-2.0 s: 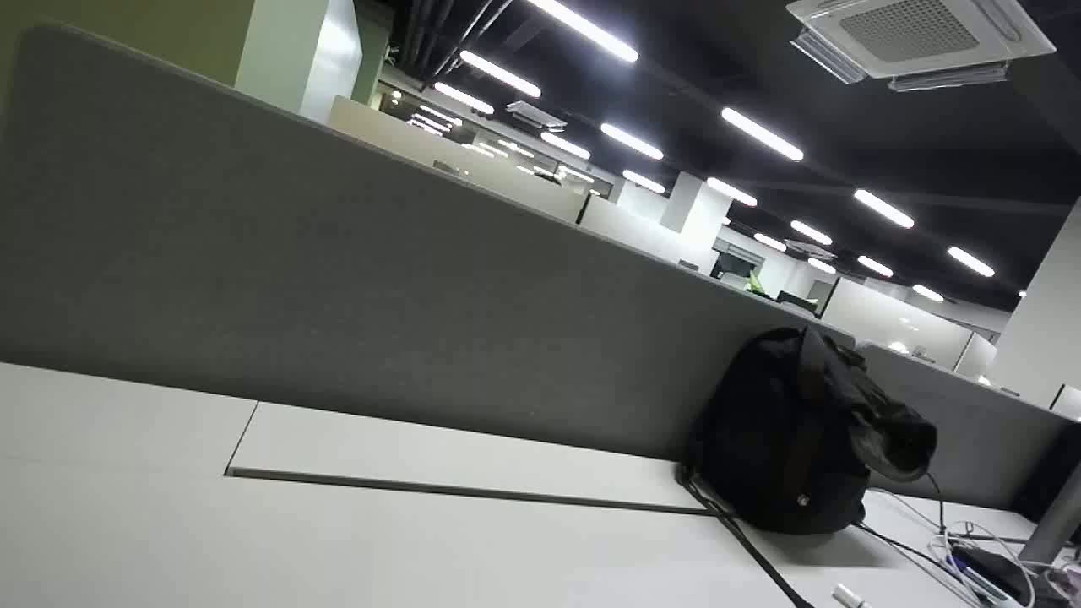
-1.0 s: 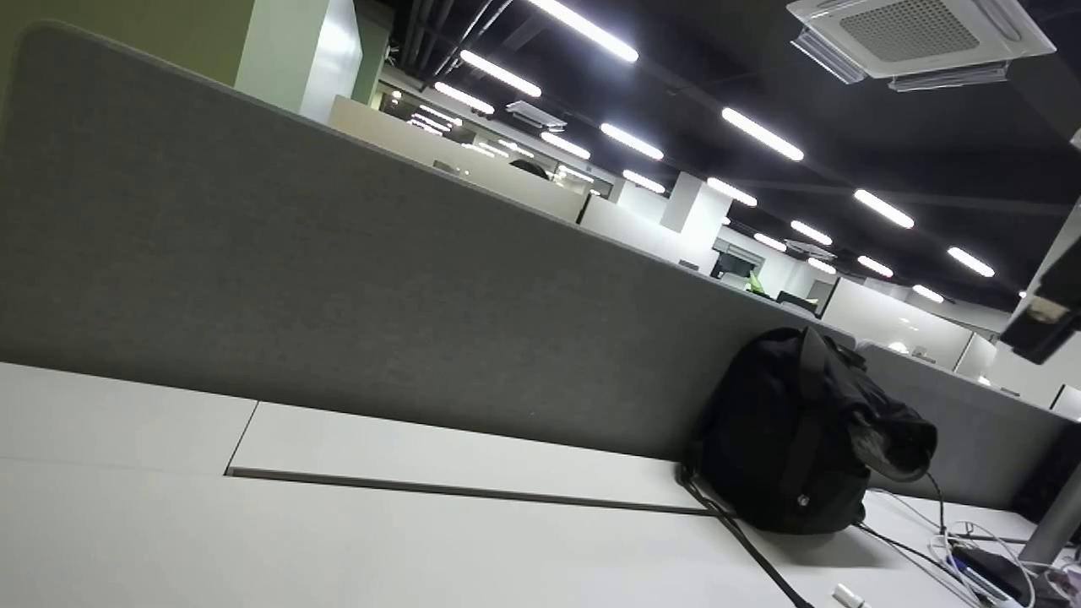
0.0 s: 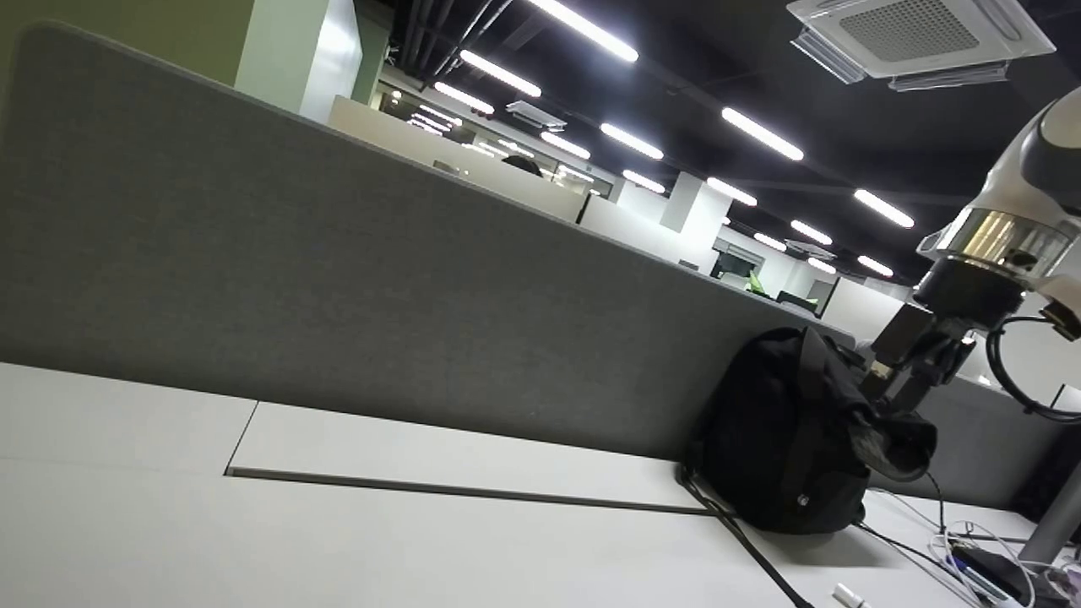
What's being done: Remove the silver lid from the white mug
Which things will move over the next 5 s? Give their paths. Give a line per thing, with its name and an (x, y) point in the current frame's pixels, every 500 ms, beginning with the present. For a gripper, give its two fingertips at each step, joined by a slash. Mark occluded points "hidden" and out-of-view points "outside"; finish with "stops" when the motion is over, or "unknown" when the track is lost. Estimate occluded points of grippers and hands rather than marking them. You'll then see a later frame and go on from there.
gripper: (899, 407)/(869, 398) (900, 415)/(869, 406) (925, 480)/(896, 477) (929, 521)/(915, 519) (905, 549)/(905, 549) (905, 549)/(904, 549) (901, 579)/(900, 579) outside outside outside outside

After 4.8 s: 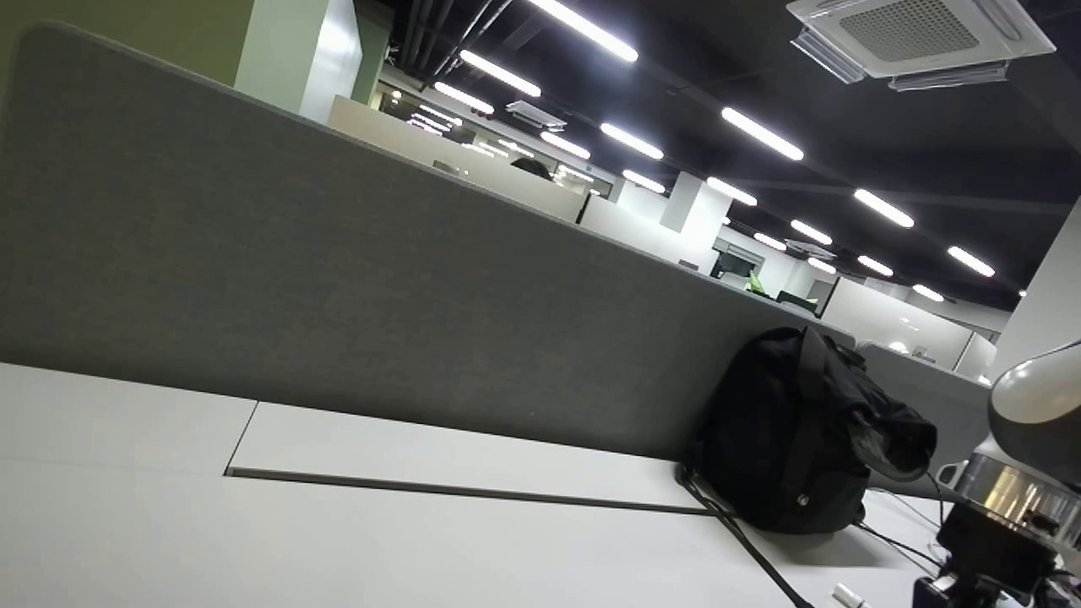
gripper: outside outside outside outside outside outside outside (915, 565)/(915, 565) (973, 458)/(973, 458) (999, 366)/(998, 366) (986, 442)/(986, 442)

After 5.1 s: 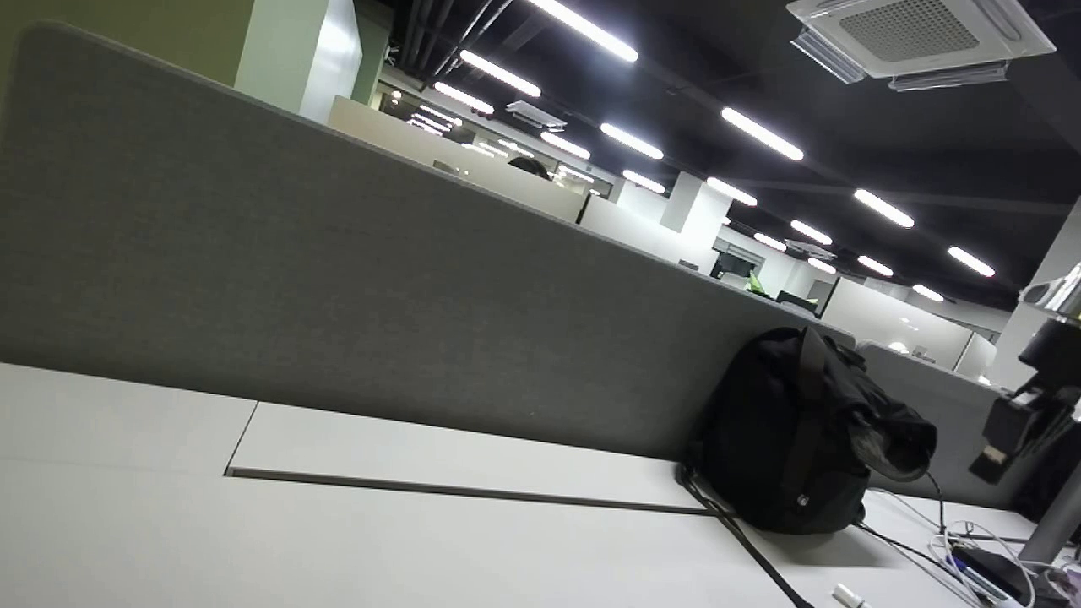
gripper: (982, 476)/(982, 476) (961, 568)/(961, 568) outside outside outside outside outside outside outside (900, 579)/(900, 579) (905, 432)/(905, 431)

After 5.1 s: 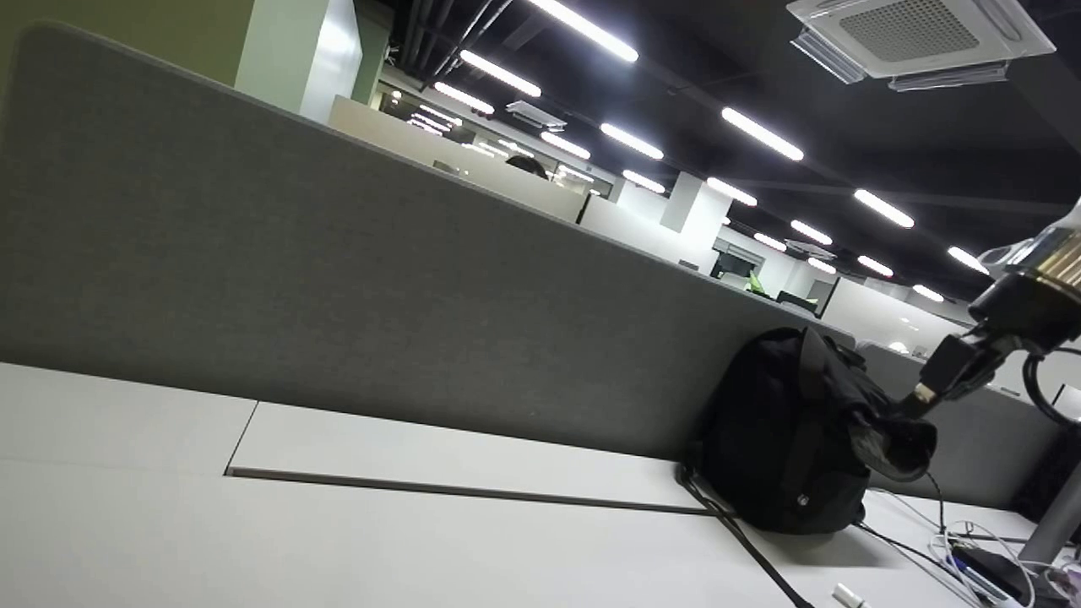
gripper: (905, 416)/(905, 416) (934, 368)/(934, 368) (968, 400)/(968, 400) (934, 494)/(934, 494) outside outside outside outside outside outside (911, 563)/(911, 563)

